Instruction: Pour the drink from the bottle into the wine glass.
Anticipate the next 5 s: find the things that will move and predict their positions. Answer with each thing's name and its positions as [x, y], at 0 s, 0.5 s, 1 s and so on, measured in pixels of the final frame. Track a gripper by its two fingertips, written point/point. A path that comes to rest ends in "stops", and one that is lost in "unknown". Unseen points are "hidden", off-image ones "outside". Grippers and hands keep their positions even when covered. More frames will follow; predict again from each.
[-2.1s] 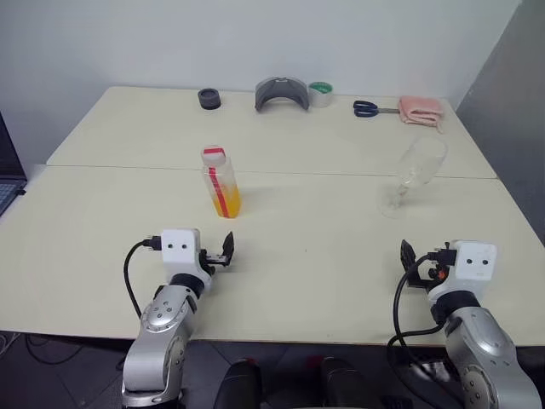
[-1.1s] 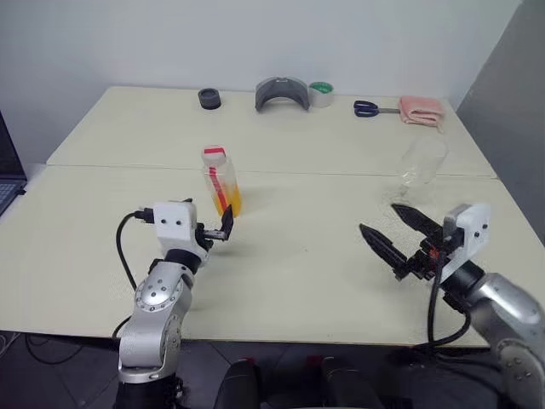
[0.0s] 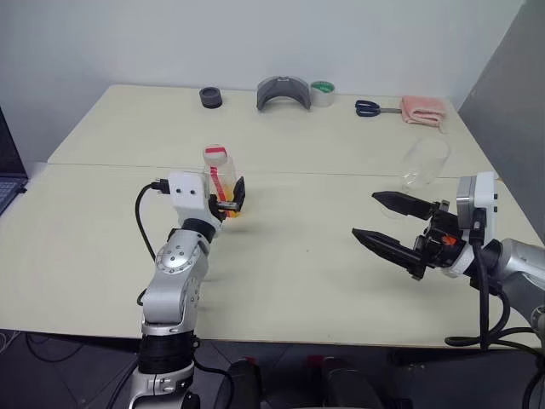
clear bottle of orange drink: [222, 184] [222, 184] [223, 184] [226, 184] [287, 195] [310, 195] [317, 196] [313, 199] [301, 211] [308, 209] [315, 202]
white bottle cap with red stripe: [214, 155] [214, 155] [215, 155] [217, 154] [287, 164] [314, 164] [320, 165] [315, 168] [301, 175] [310, 175] [317, 168]
left gripper: [202, 175]/[243, 176] [206, 166]/[246, 168] [209, 163]/[243, 163] [213, 163]/[237, 163] [282, 171]/[307, 181] [309, 175]/[331, 189] [316, 178]/[336, 192] [315, 179]/[334, 195] [318, 189]/[327, 212] [322, 188]/[333, 209] [325, 181]/[339, 200]
right gripper: [352, 229]/[371, 194] [355, 229]/[376, 196] [358, 225]/[381, 194] [360, 222]/[384, 191] [325, 175]/[354, 149] [312, 166]/[341, 147] [301, 170]/[328, 149] [302, 169]/[314, 154] [301, 186]/[301, 159] [320, 186]/[336, 154] [298, 164]/[327, 140]

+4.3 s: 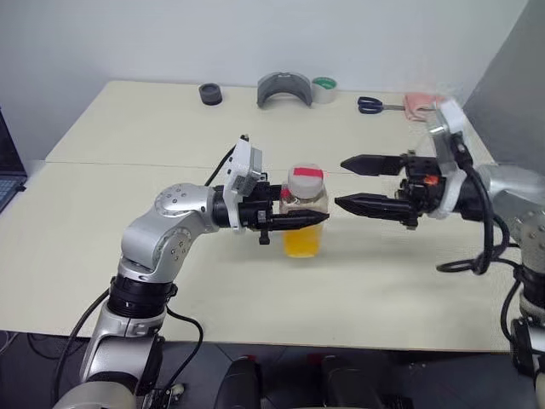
clear bottle of orange drink: [303, 214] [315, 203] [314, 201] [310, 206] [300, 213] [301, 203] [306, 197] [312, 194] [308, 214] [307, 201] [312, 195]
white bottle cap with red stripe: [306, 180] [318, 169] [317, 168] [313, 174] [299, 174] [302, 169] [308, 164] [314, 160] [308, 179] [307, 167] [313, 161]
left gripper: [320, 192]/[330, 216] [325, 181]/[339, 200] [324, 181]/[338, 200] [323, 186]/[335, 205] [318, 192]/[326, 216] [316, 184]/[326, 205] [319, 178]/[331, 198] [324, 174]/[336, 195] [326, 194]/[336, 220] [324, 181]/[334, 204] [324, 175]/[336, 195]
right gripper: [334, 200]/[340, 164] [299, 164]/[330, 137] [297, 164]/[321, 144] [294, 174]/[308, 158] [279, 185]/[274, 151] [298, 184]/[314, 148] [299, 172]/[320, 144] [291, 157]/[306, 139] [290, 187]/[288, 160] [325, 195]/[324, 156] [293, 172]/[317, 139]

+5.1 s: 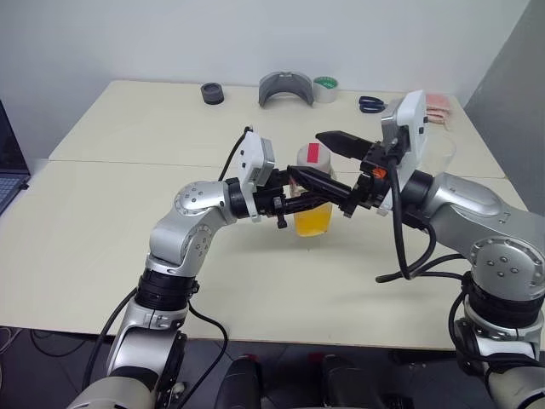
white bottle cap with red stripe: [314, 159] [314, 159] [315, 158] [316, 154] [317, 152] [313, 146] [318, 150] [350, 188] [381, 225] [397, 249] [396, 250]
left gripper: [324, 174]/[336, 193] [324, 173]/[336, 192] [324, 172]/[338, 191] [326, 169]/[339, 189] [327, 168]/[341, 187] [324, 162]/[338, 181] [330, 168]/[344, 188] [327, 172]/[342, 193] [325, 177]/[339, 197] [324, 178]/[339, 197] [319, 173]/[335, 191]
right gripper: [287, 168]/[315, 135] [297, 163]/[326, 133] [310, 167]/[338, 138] [298, 168]/[324, 138] [297, 154]/[312, 135] [292, 150]/[307, 128] [299, 159]/[307, 134] [332, 192]/[345, 174] [366, 224]/[384, 214] [384, 242]/[406, 239] [376, 225]/[408, 211]

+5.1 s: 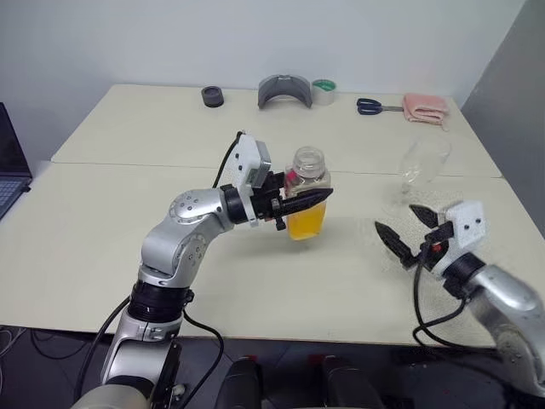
clear bottle of orange drink: [307, 194] [230, 146] [195, 158] [192, 167] [192, 167] [192, 167] [186, 169] [180, 171] [173, 173] [166, 176] [182, 170]
white bottle cap with red stripe: [397, 251] [399, 252] [399, 252] [399, 252] [399, 251] [398, 251] [393, 249] [390, 248] [385, 247] [380, 245] [390, 248]
clear wine glass: [417, 174] [424, 175] [427, 175] [427, 175] [425, 174] [422, 174] [416, 172] [401, 168] [377, 161] [354, 153] [273, 164]
left gripper: [318, 172]/[334, 190] [220, 126]/[245, 128] [181, 139]/[206, 138] [176, 151]/[214, 151] [202, 174]/[239, 185] [237, 203]/[267, 225] [275, 210]/[298, 245] [272, 217]/[294, 252] [254, 224]/[278, 255] [235, 231]/[261, 257] [190, 257]/[228, 278]
right gripper: [375, 222]/[409, 204] [330, 202]/[349, 160] [307, 208]/[326, 169] [305, 208]/[324, 170] [326, 212]/[351, 182] [352, 217]/[383, 198] [379, 207]/[414, 197] [372, 193]/[401, 187] [353, 184]/[372, 179] [333, 175]/[342, 171] [257, 194]/[267, 186]

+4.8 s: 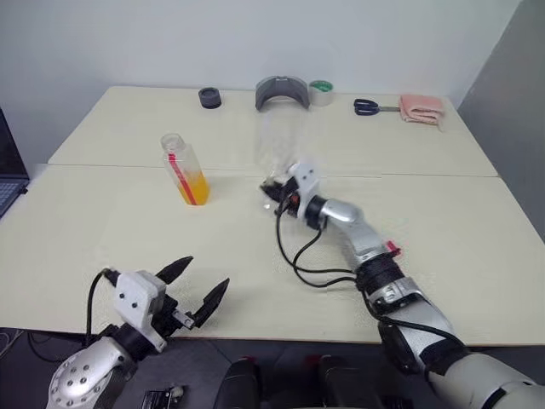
clear bottle of orange drink: [185, 170] [177, 171] [177, 172] [179, 171] [181, 170] [181, 170] [181, 170] [186, 169] [194, 167] [223, 113] [237, 115]
clear wine glass: [278, 157] [267, 174] [264, 181] [266, 181] [268, 181] [268, 181] [269, 181] stops
left gripper: [193, 256]/[230, 278] [185, 258]/[224, 277] [175, 245]/[216, 258] [164, 216]/[206, 222] [162, 195]/[203, 198] [160, 182]/[201, 185] [161, 170]/[201, 171] [173, 164]/[204, 165] [186, 163]/[210, 164] [219, 112]/[240, 124] [232, 104]/[251, 125]
right gripper: [260, 187]/[267, 181] [254, 205]/[267, 193] [287, 222]/[305, 198] [318, 235]/[335, 200] [322, 231]/[339, 195] [324, 229]/[343, 194] [327, 230]/[346, 196] [329, 227]/[349, 193] [329, 219]/[352, 185] [323, 204]/[350, 164] [322, 194]/[353, 158]

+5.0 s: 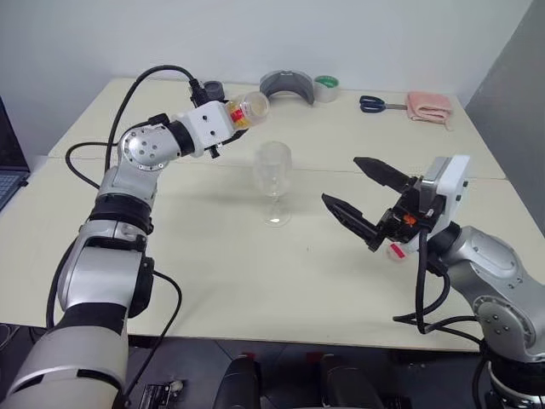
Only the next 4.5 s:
clear bottle of orange drink: [237, 115] [238, 122] [238, 121] [237, 117] [234, 113] [232, 112] [238, 106] [230, 117] [210, 141] [190, 166]
left gripper: [232, 104]/[251, 125] [240, 103]/[247, 128] [243, 97]/[244, 126] [242, 91]/[242, 122] [239, 88]/[239, 119] [237, 86]/[237, 117] [243, 82]/[243, 112] [232, 98]/[238, 121] [208, 129]/[222, 141] [183, 160]/[207, 162]
right gripper: [322, 194]/[353, 158] [318, 196]/[351, 162] [316, 197]/[349, 163] [316, 198]/[349, 164] [316, 199]/[349, 165] [315, 199]/[348, 166] [315, 196]/[347, 163] [318, 207]/[347, 171] [323, 230]/[347, 190] [329, 253]/[347, 208]

